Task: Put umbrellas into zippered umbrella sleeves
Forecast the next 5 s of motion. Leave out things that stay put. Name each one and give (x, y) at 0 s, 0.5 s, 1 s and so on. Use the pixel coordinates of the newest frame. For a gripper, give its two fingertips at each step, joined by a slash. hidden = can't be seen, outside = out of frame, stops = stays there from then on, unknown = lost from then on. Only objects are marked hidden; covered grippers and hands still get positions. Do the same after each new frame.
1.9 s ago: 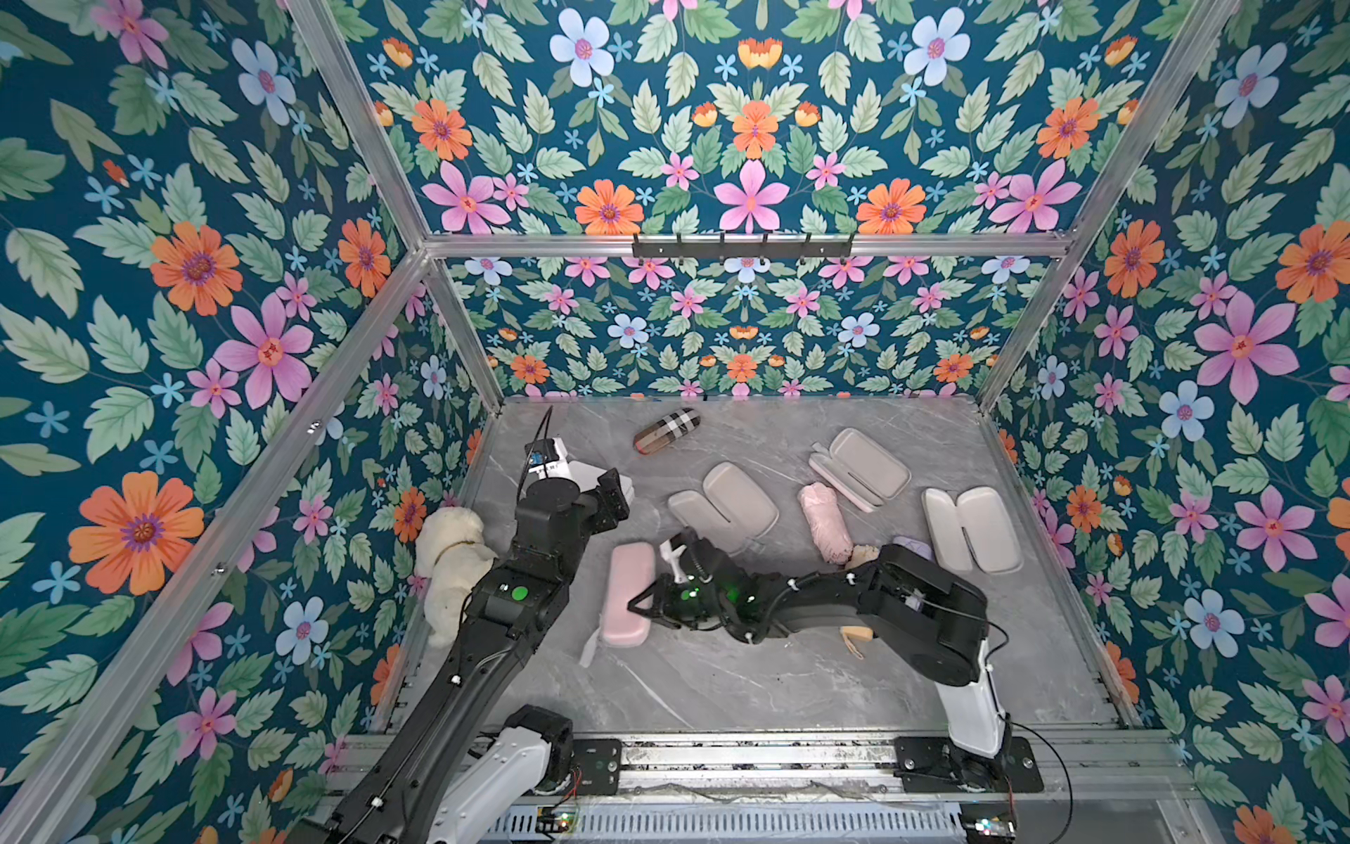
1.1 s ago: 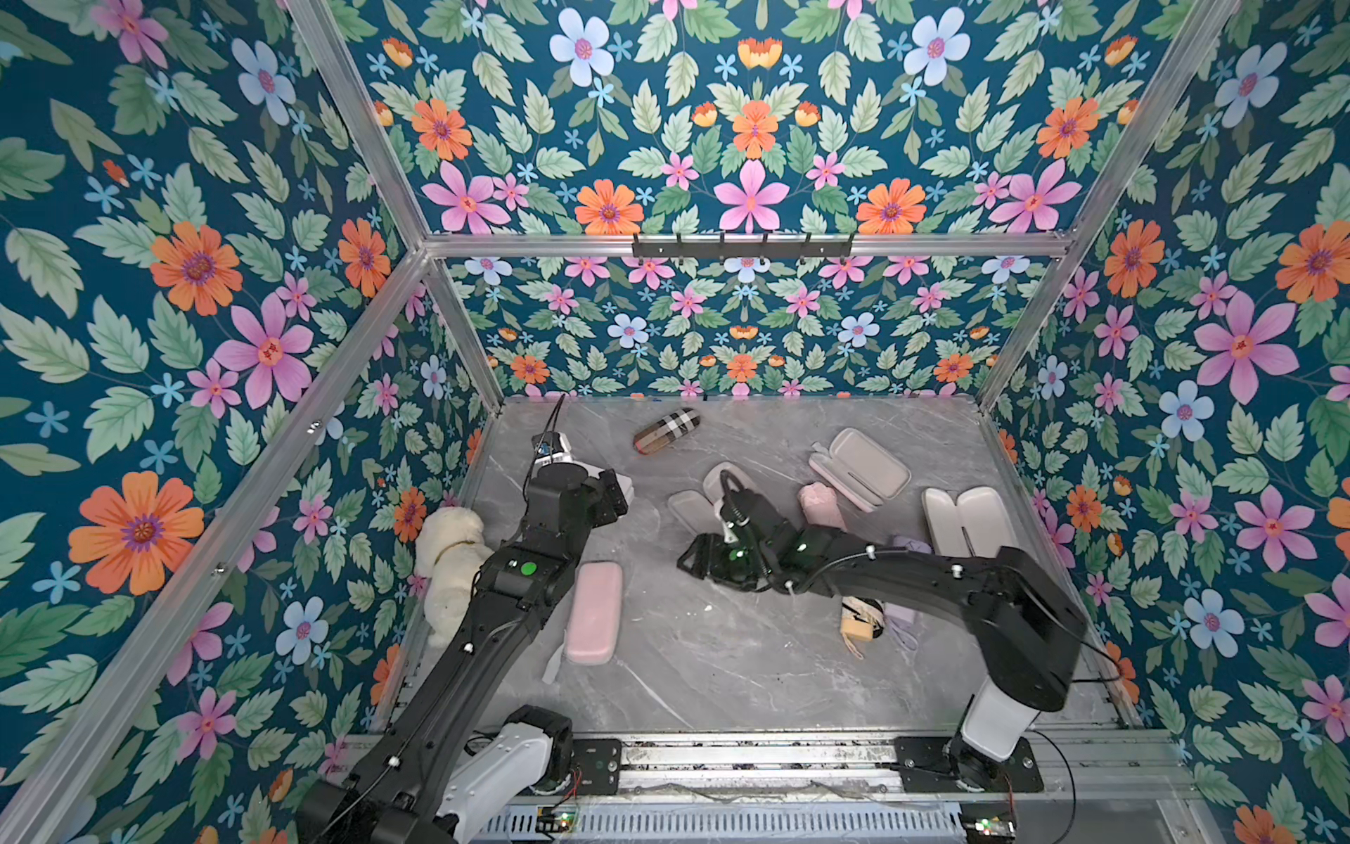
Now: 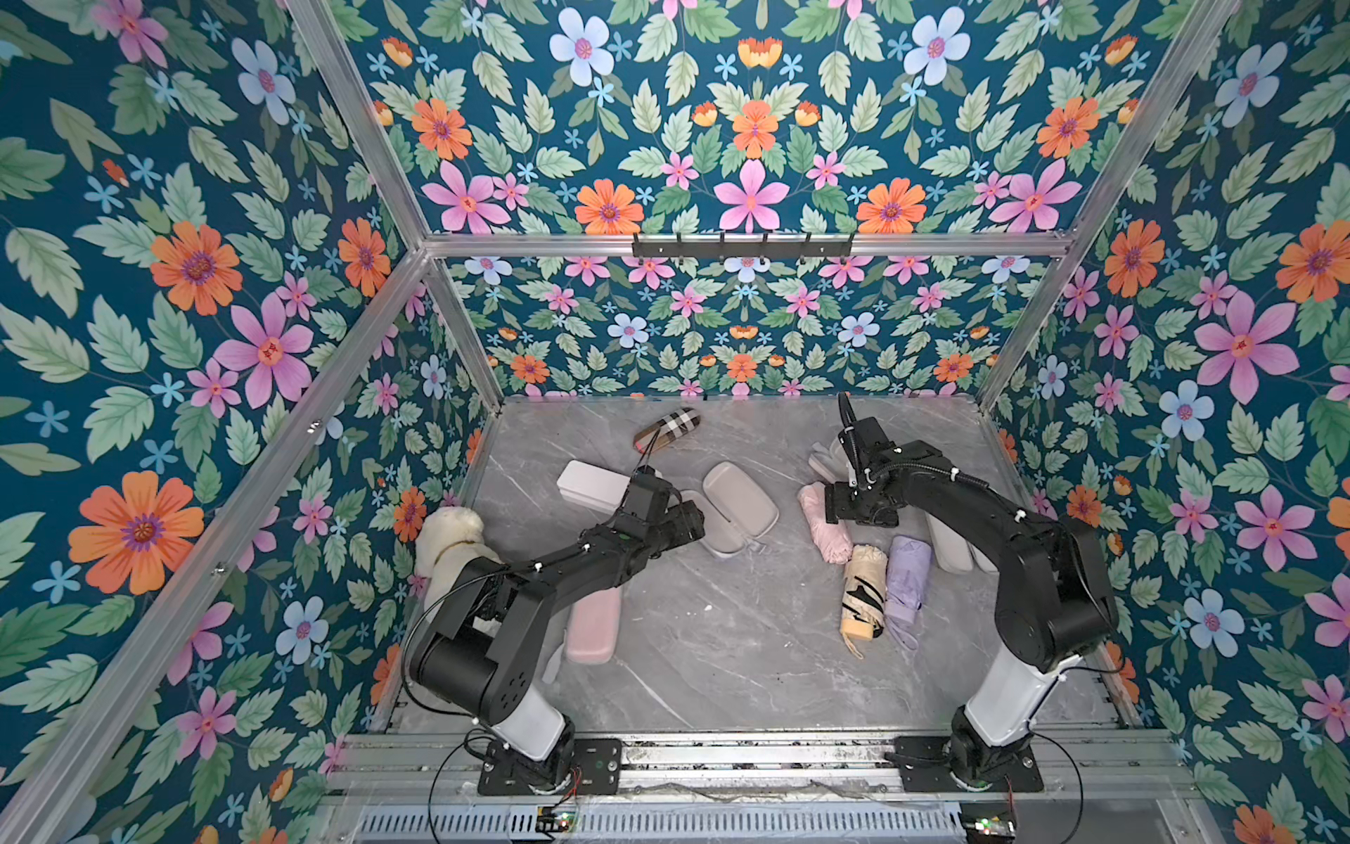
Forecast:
lavender zippered umbrella sleeve: (723, 509) (723, 509) (723, 509) (731, 522) (748, 553) (764, 597) (772, 617) (777, 631) (778, 644) stops
folded lavender umbrella: (907, 584) (907, 584) (907, 584) (898, 566) (853, 532) (770, 567) (754, 596) (756, 625) (755, 648) stops
robot's left gripper: (669, 530)/(703, 518) (676, 536)/(704, 524) (684, 534)/(703, 525) (693, 534)/(698, 532) (716, 561)/(717, 560) (728, 606)/(729, 605) (727, 611)/(728, 610) (729, 618)/(730, 618) (708, 615)/(718, 610) (703, 620)/(722, 610) (707, 631)/(733, 622)
robot's right gripper: (830, 517)/(869, 520) (896, 554)/(936, 571) (888, 554)/(927, 570) (899, 536)/(928, 546) (833, 489)/(850, 492) (751, 525)/(767, 526) (744, 582)/(760, 582) (735, 605)/(752, 606) (731, 615)/(768, 615) (739, 623)/(762, 625) (784, 586)/(824, 590)

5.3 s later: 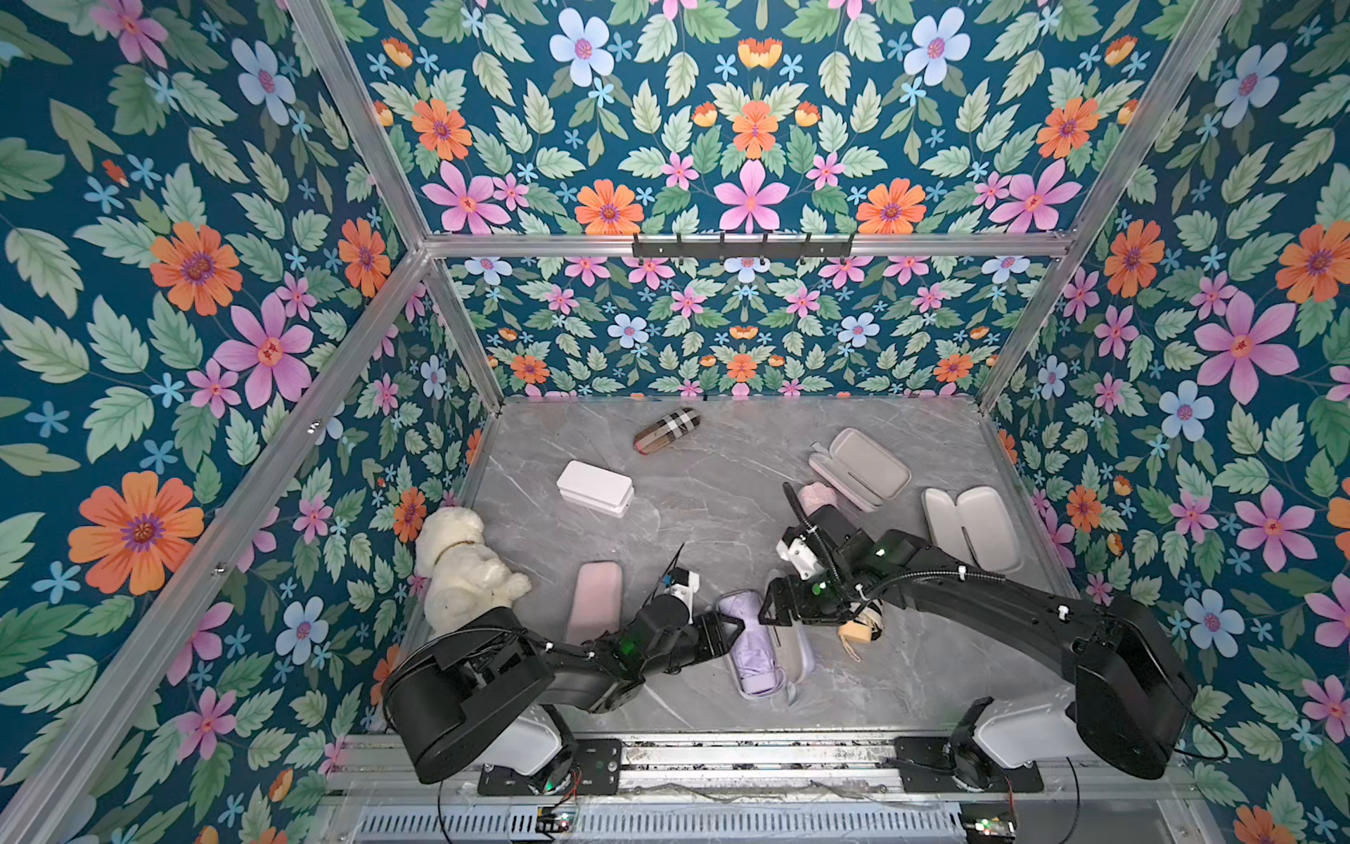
lavender zippered umbrella sleeve: (764, 644) (753, 644) (740, 644) (735, 642) (734, 640) (728, 641) (725, 638) (729, 630) (733, 621) (724, 593) (713, 561)
robot's left gripper: (722, 634)/(742, 628) (710, 632)/(730, 624) (700, 630)/(727, 620) (679, 634)/(711, 621) (696, 634)/(722, 627) (697, 645)/(719, 639) (714, 646)/(718, 644) (721, 633)/(723, 633) (714, 625)/(721, 621) (700, 604)/(717, 594) (721, 564)/(725, 562)
robot's right gripper: (761, 620)/(797, 621) (728, 637)/(760, 642) (731, 621)/(756, 629) (713, 618)/(737, 627) (731, 601)/(750, 612) (749, 637)/(771, 646) (732, 635)/(751, 645) (730, 629)/(744, 637) (741, 621)/(746, 624) (738, 599)/(741, 602) (736, 584)/(742, 591)

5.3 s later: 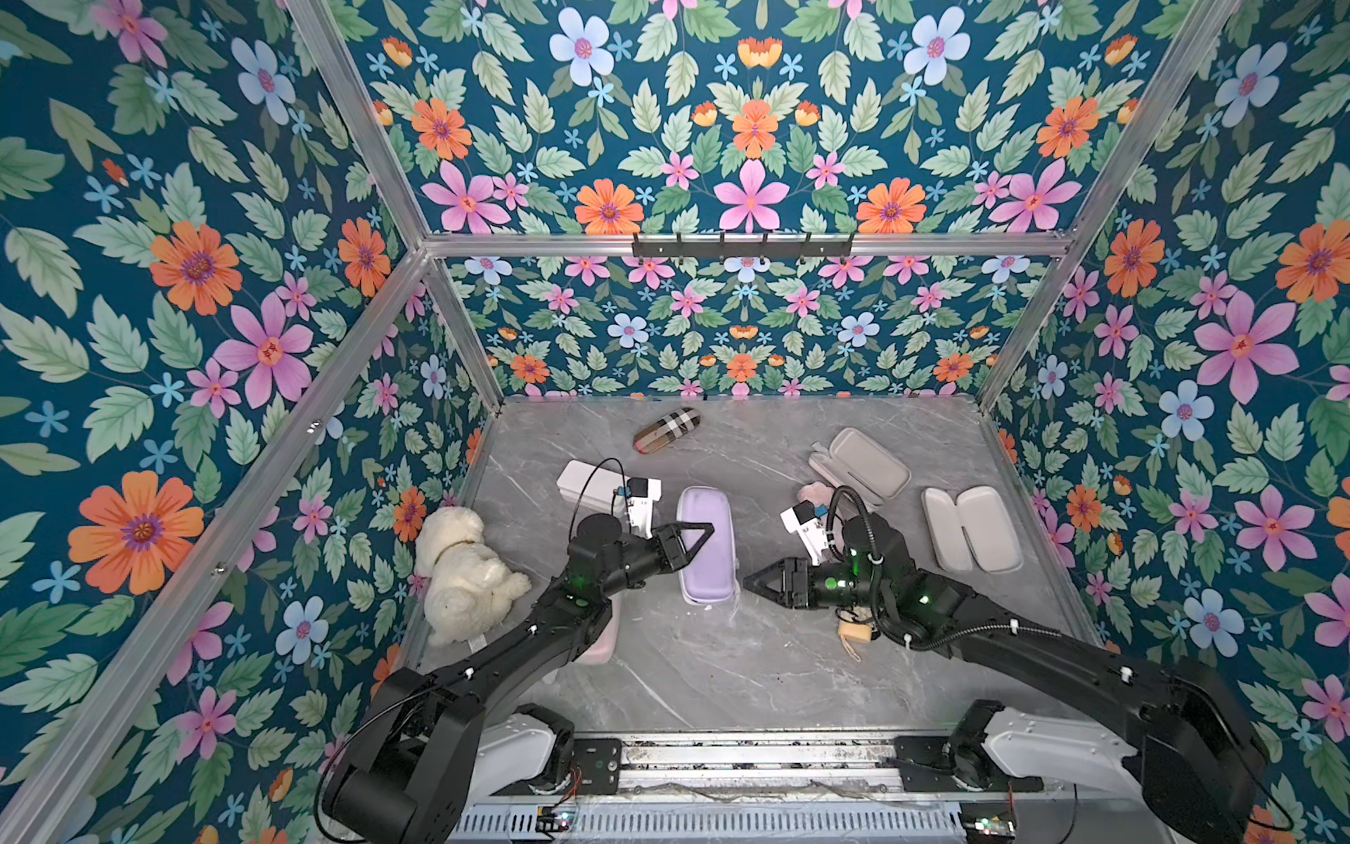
lavender zippered umbrella sleeve: (707, 544) (705, 527) (698, 540) (700, 545) (700, 547) (707, 559) (711, 568) (718, 575) (722, 568) (713, 543) (718, 508)
robot's left gripper: (704, 529)/(711, 528) (703, 512)/(711, 510) (702, 526)/(710, 526) (707, 537)/(713, 536) (707, 537)/(713, 536) (708, 546)/(714, 546) (720, 555)/(727, 557) (732, 563)/(740, 566) (738, 568)/(745, 572) (682, 525)/(702, 527) (668, 525)/(686, 518)
robot's right gripper: (744, 584)/(756, 586) (719, 595)/(731, 590) (761, 601)/(774, 587) (731, 587)/(744, 568) (723, 580)/(728, 570) (742, 540)/(742, 539) (755, 521)/(763, 512) (751, 541)/(767, 527) (737, 548)/(740, 543) (736, 525)/(737, 524) (754, 485)/(757, 485)

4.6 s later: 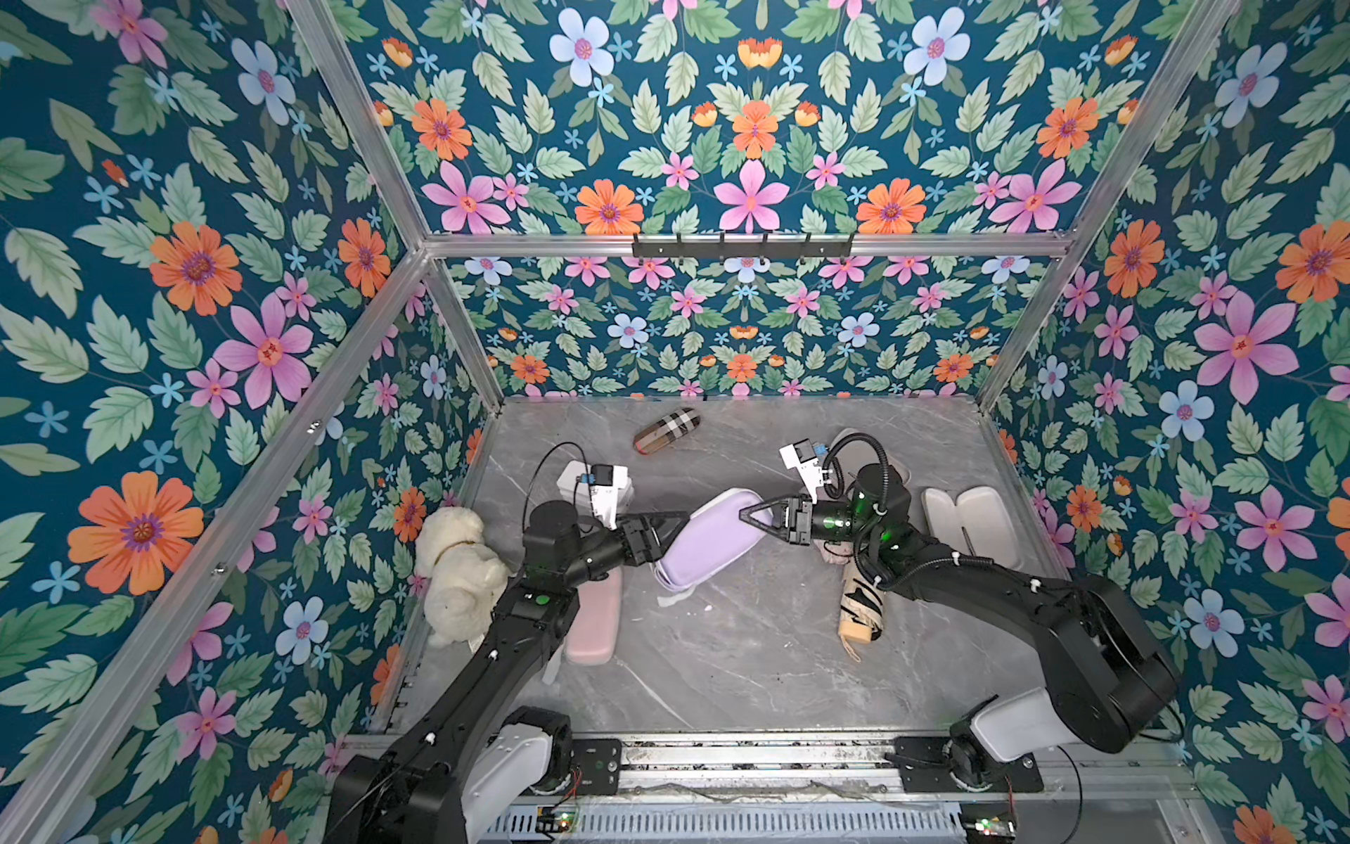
lavender zippered umbrella sleeve: (711, 538) (719, 500) (708, 500) (715, 511) (703, 499) (705, 502) (706, 511) (709, 518) stops
robot's left gripper: (667, 519)/(689, 518) (675, 525)/(692, 519) (694, 506)/(699, 505) (704, 511)/(707, 510) (689, 496)/(693, 496) (690, 505)/(695, 504) (691, 511)/(696, 510) (693, 522)/(699, 522) (696, 535)/(704, 535) (699, 527)/(706, 527) (704, 522)/(709, 523)
robot's right gripper: (741, 512)/(742, 511) (755, 483)/(758, 483) (741, 482)/(752, 485) (740, 488)/(745, 490) (772, 499)/(784, 497) (758, 522)/(771, 506) (757, 515)/(761, 508) (764, 494)/(765, 493) (765, 495)/(780, 476) (763, 528)/(785, 519) (739, 517)/(746, 515)

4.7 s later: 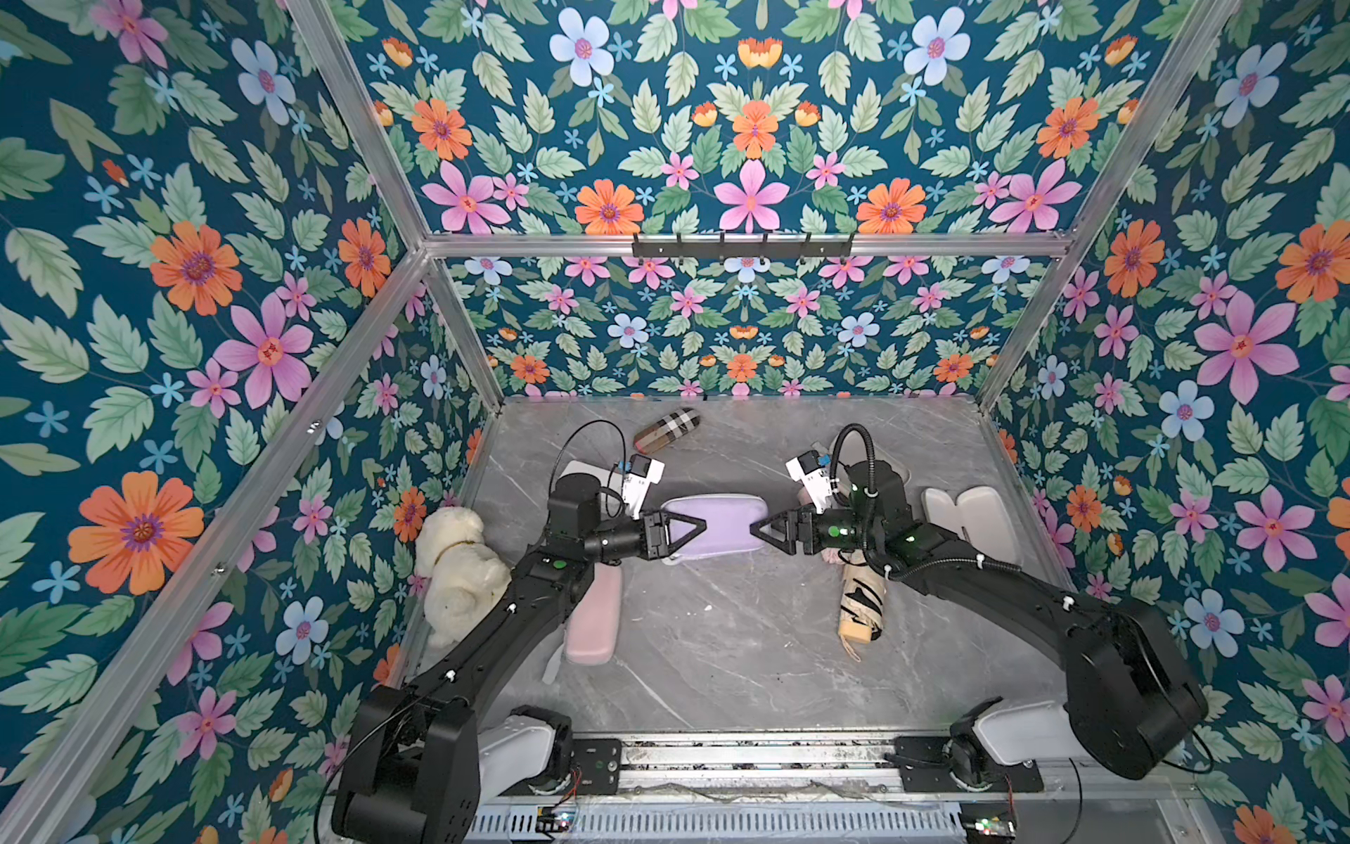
lavender zippered umbrella sleeve: (713, 525) (713, 515) (715, 475) (715, 458) (686, 477) (681, 471) (694, 490) (694, 494) (702, 509) (712, 526) (722, 544)
robot's left gripper: (700, 525)/(707, 525) (704, 514)/(709, 515) (662, 491)/(676, 487) (670, 497)/(684, 487) (685, 469)/(693, 463) (685, 461)/(688, 458) (704, 481)/(707, 480) (705, 487)/(709, 485) (707, 506)/(712, 505) (728, 529)/(733, 530) (723, 541)/(729, 544)
robot's right gripper: (751, 528)/(769, 523) (740, 508)/(743, 507) (747, 475)/(747, 477) (744, 468)/(746, 472) (713, 484)/(716, 489) (750, 513)/(761, 512) (732, 548)/(743, 532) (730, 535)/(731, 533) (742, 526)/(742, 525) (735, 470)/(736, 469) (764, 507)/(787, 481)

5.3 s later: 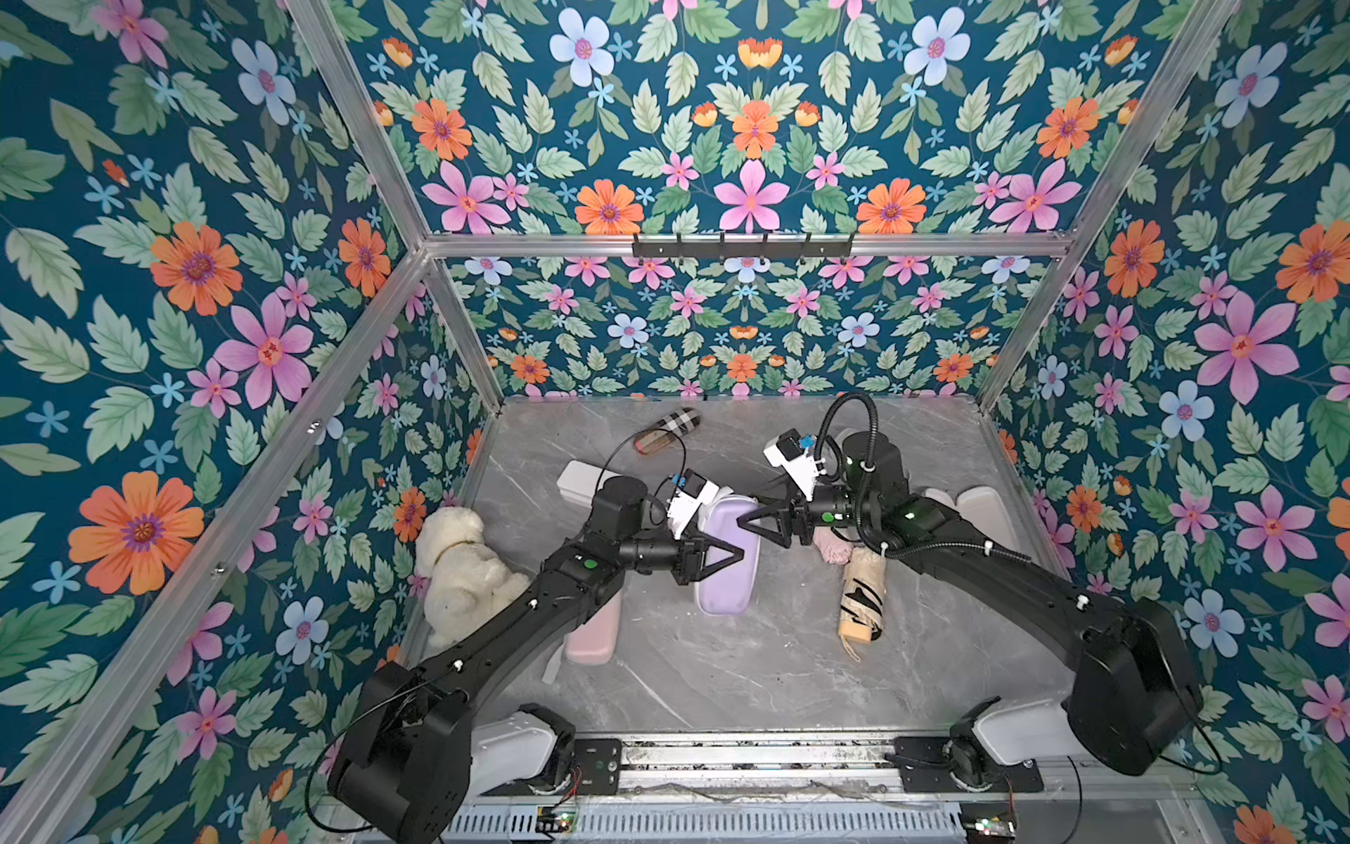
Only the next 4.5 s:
lavender zippered umbrella sleeve: (728, 555) (727, 539) (723, 506) (705, 491) (687, 477) (684, 478) (690, 488) (691, 496) (700, 530) (709, 563)
robot's left gripper: (738, 548)/(743, 554) (745, 554)/(749, 561) (679, 527)/(700, 535) (670, 502)/(683, 499) (661, 484)/(663, 482) (670, 479)/(675, 478) (675, 488)/(681, 487) (676, 491)/(682, 490) (685, 513)/(692, 514) (691, 556)/(699, 555)
robot's right gripper: (739, 519)/(750, 496) (732, 528)/(729, 518) (736, 475)/(740, 471) (735, 453)/(739, 455) (752, 462)/(758, 467) (745, 513)/(764, 498) (737, 504)/(746, 494) (745, 503)/(745, 502) (754, 493)/(755, 492) (779, 525)/(799, 505)

